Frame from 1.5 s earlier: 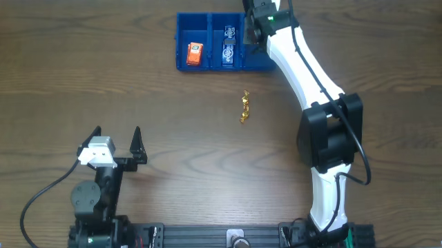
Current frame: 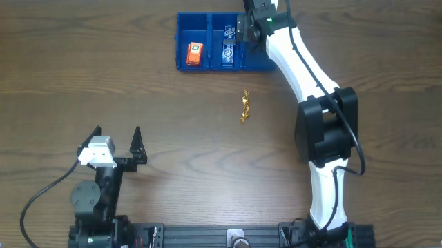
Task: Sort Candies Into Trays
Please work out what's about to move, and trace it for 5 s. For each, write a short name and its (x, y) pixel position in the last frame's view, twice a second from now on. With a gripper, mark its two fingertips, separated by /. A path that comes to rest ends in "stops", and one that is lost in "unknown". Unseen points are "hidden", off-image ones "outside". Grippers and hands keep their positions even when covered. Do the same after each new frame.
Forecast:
robot's right gripper: (249, 26)/(281, 26) (221, 85)/(254, 82) (229, 117)/(260, 117) (234, 113)/(261, 114) (237, 113)/(255, 114) (243, 114)/(252, 114) (244, 112)/(249, 112) (249, 45)/(255, 46) (264, 36)/(269, 37) (264, 46)/(269, 46) (252, 52)/(285, 53)

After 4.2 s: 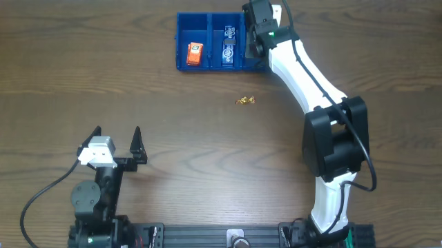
robot's right gripper: (264, 44)/(269, 44) (255, 45)/(278, 46) (248, 69)/(280, 68) (233, 98)/(263, 106) (237, 94)/(258, 115) (241, 91)/(254, 118) (243, 91)/(254, 115) (248, 95)/(254, 110) (247, 95)/(252, 107) (247, 96)/(251, 105) (248, 99)/(249, 103)

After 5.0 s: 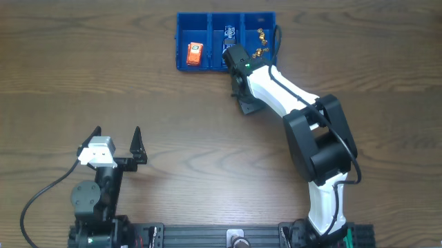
robot's right gripper: (248, 99)/(249, 103) (263, 44)/(267, 47) (270, 28)/(274, 29) (257, 38)/(271, 40) (254, 30)/(289, 35) (339, 52)/(385, 61) (317, 128)/(363, 125) (300, 128)/(341, 122) (297, 129)/(335, 123) stops

